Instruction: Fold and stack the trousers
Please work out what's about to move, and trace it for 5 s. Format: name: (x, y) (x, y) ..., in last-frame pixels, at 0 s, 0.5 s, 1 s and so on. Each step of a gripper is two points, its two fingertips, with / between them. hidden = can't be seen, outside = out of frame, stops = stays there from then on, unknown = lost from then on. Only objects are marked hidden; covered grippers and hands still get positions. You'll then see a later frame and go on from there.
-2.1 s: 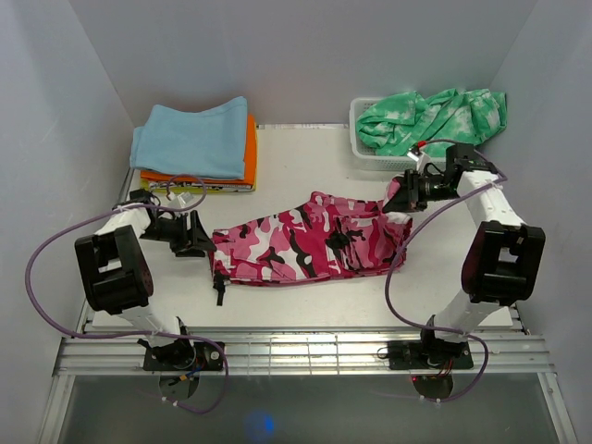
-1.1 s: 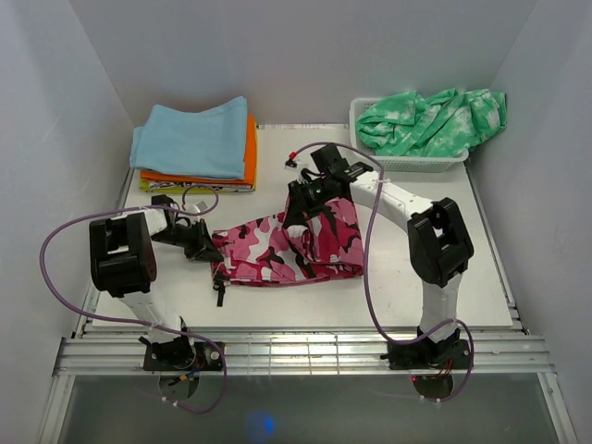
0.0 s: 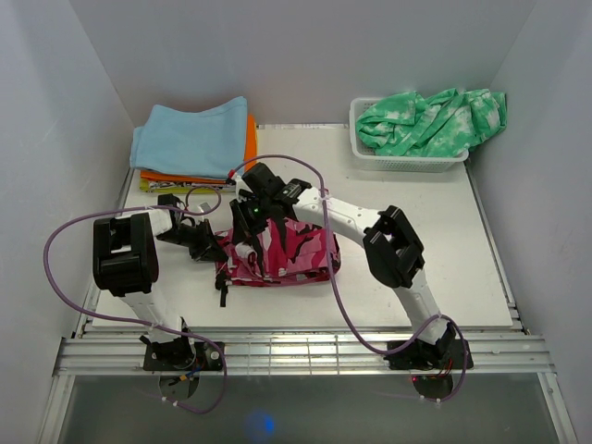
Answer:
pink camouflage trousers: (279, 248) (279, 246) (277, 246) (275, 245) (273, 245) (272, 245) (272, 244) (270, 243) (266, 245) (263, 241) (263, 241)
robot's left gripper: (228, 259)/(228, 259) (228, 259)/(228, 259) (228, 259)/(228, 259) (223, 259)/(224, 258) (205, 260)/(214, 250) (188, 238)/(198, 229) (211, 234)/(221, 229) (213, 231)/(213, 231) (213, 245)/(213, 245) (205, 227)/(216, 224) (214, 220)/(223, 219)
robot's right gripper: (234, 242)/(234, 242) (232, 243)/(232, 243) (224, 244)/(224, 244) (223, 249)/(223, 249) (213, 251)/(225, 245) (213, 236)/(227, 222) (311, 224)/(322, 214) (312, 234)/(321, 222) (316, 250)/(324, 242) (321, 246)/(331, 235) (296, 246)/(301, 239)

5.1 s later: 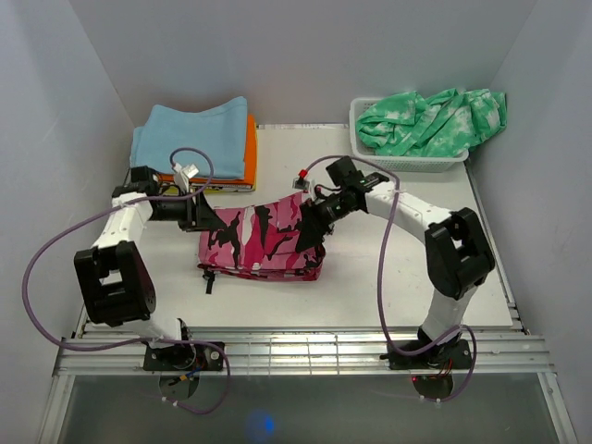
pink camouflage trousers: (263, 241) (268, 241) (268, 238) (268, 237) (269, 233) (270, 231) stops
robot's left gripper: (218, 227)/(225, 224) (231, 265)/(235, 258) (220, 219)/(228, 215) (226, 227)/(232, 219) (208, 207)/(224, 201) (186, 209)/(206, 197) (193, 252)/(206, 230) (186, 258)/(196, 233) (191, 271)/(199, 244) (208, 262)/(217, 237) (221, 256)/(226, 239)
robot's right gripper: (295, 250)/(300, 244) (300, 271)/(306, 270) (298, 215)/(305, 210) (300, 213)/(309, 211) (314, 193)/(329, 184) (278, 223)/(286, 194) (253, 279)/(249, 248) (233, 269)/(230, 242) (230, 256)/(230, 256) (231, 251)/(231, 250) (229, 245)/(230, 244)

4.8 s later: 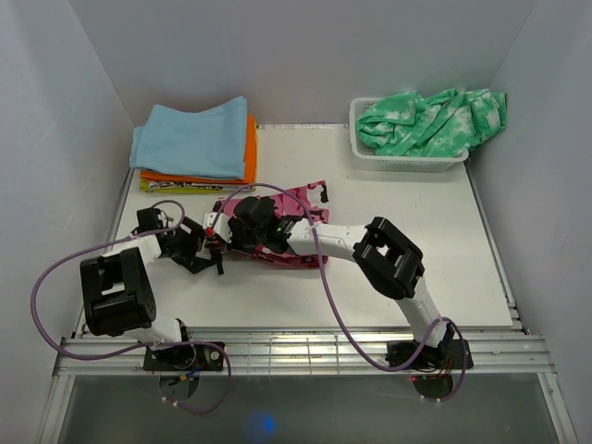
pink camouflage trousers: (270, 228) (270, 228) (269, 230) (268, 230) (268, 230) (267, 230) (267, 230) (267, 230) (268, 229) (271, 209) (277, 175)
robot's left gripper: (214, 261)/(222, 238) (224, 251)/(226, 242) (224, 251)/(225, 250) (223, 253)/(223, 252) (223, 254)/(223, 253) (223, 254)/(223, 253) (222, 254)/(223, 253) (223, 254)/(223, 253) (222, 253)/(223, 253) (226, 230)/(226, 230) (224, 181)/(225, 181)
robot's right gripper: (230, 246)/(230, 245) (230, 247)/(231, 243) (259, 213)/(277, 189) (330, 242)/(350, 247) (317, 242)/(333, 255) (310, 254)/(323, 266) (306, 245)/(318, 257) (307, 248)/(320, 259) (314, 253)/(317, 255) (323, 239)/(327, 240) (327, 202)/(332, 201)

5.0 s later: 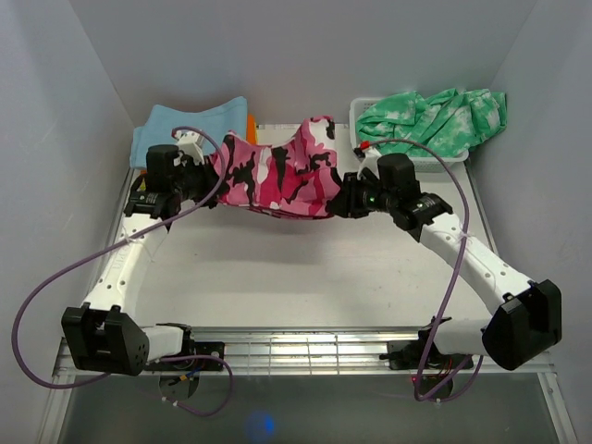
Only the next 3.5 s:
pink camouflage trousers: (278, 172) (227, 114) (201, 112) (187, 124) (190, 130) stops
robot's left gripper: (225, 187)/(226, 187) (177, 122)/(178, 121) (146, 124)/(146, 123) (139, 139)/(139, 138) (143, 148)/(144, 148) (138, 154)/(142, 151) (101, 141)/(122, 128) (97, 116)/(125, 110)
robot's right gripper: (328, 207)/(333, 207) (281, 139)/(286, 137) (237, 145)/(241, 143) (231, 159)/(235, 158) (232, 162)/(236, 161) (231, 163)/(243, 159) (247, 142)/(269, 137) (280, 129)/(302, 122)

